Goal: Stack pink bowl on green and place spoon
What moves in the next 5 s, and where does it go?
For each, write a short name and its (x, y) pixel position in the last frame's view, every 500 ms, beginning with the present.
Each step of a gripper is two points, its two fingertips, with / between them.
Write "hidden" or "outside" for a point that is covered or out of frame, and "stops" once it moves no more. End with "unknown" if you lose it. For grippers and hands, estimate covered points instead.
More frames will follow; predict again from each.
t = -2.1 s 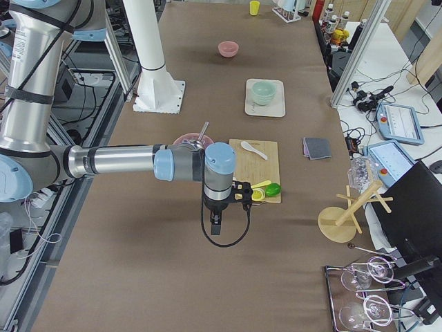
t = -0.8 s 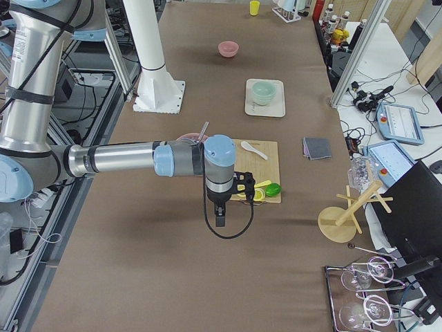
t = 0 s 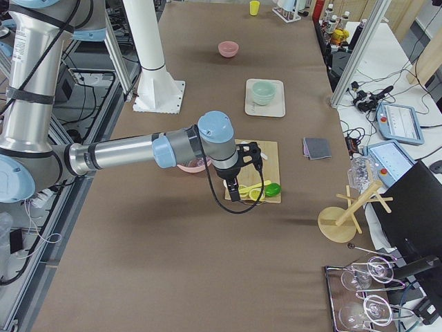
small pink bowl: (229, 49) (229, 49) (229, 49) (229, 49) (231, 50) (236, 51) (244, 55) (258, 63) (266, 75) (268, 82) (266, 84)
robot's left gripper: outside (249, 6)/(243, 8) (242, 28)/(238, 32) (236, 41)/(233, 46) (234, 47)/(233, 48) (235, 47)/(235, 47) (249, 51)/(248, 51) (260, 58)/(260, 58) (269, 71)/(269, 71) (267, 77)/(267, 77) (264, 81)/(264, 81)
robot's right gripper: (232, 176)/(237, 198) (235, 171)/(238, 193) (238, 168)/(237, 186) (237, 167)/(236, 185) (237, 168)/(236, 185) (238, 168)/(236, 185) (238, 170)/(236, 187) (238, 169)/(237, 186) (239, 169)/(238, 186) stops

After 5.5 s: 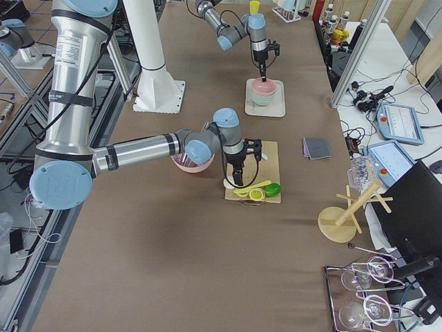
white spoon: (253, 149) (253, 149) (253, 149) (253, 149) (253, 149) (253, 149) (253, 149) (254, 150) (256, 145) (261, 131) (265, 117)
robot's left gripper: (264, 81)/(264, 81) (266, 81)/(266, 81) (266, 81)/(266, 84) (267, 76)/(266, 83) (268, 51)/(265, 56) (270, 17)/(264, 21) (269, 4)/(263, 8) (269, 4)/(262, 8) (269, 4)/(262, 8) (269, 2)/(263, 6) outside
robot's right gripper: (242, 168)/(241, 185) (243, 168)/(242, 185) (243, 168)/(242, 185) (244, 166)/(244, 183) (252, 151)/(251, 167) (261, 143)/(259, 157) (265, 147)/(261, 160) (264, 152)/(262, 157) (264, 152)/(263, 155) (270, 137)/(269, 140) (276, 115)/(274, 118)

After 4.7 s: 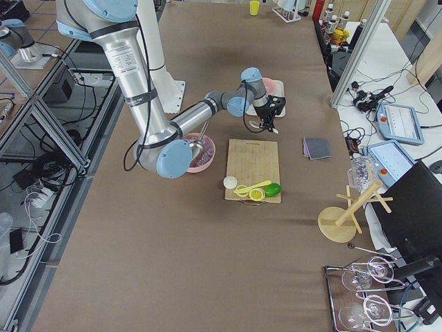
white spoon: (263, 127) (266, 112) (269, 97) (271, 85) (269, 87) (268, 89) (266, 91) (267, 91) hidden hidden (267, 91)
robot's left gripper: outside/(263, 3) outside outside outside outside outside outside outside outside stops
robot's right gripper: (272, 130)/(271, 132) (277, 111)/(275, 113) (281, 96)/(279, 99) (280, 88)/(278, 90) (274, 90)/(273, 92) (277, 90)/(272, 95) (287, 87)/(279, 98) (293, 96)/(287, 109) (293, 115)/(292, 130) (285, 157)/(287, 176) (249, 201)/(248, 224)

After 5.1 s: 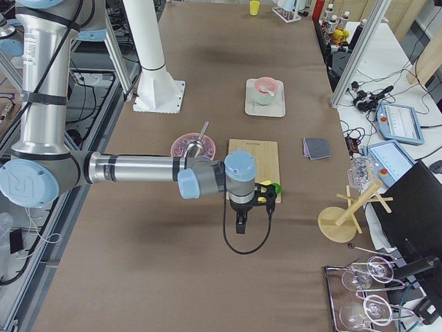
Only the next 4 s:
robot's right gripper: (244, 207)/(242, 230) (223, 228)/(220, 252) (218, 230)/(214, 253) (219, 219)/(214, 242) (219, 217)/(214, 240) stops

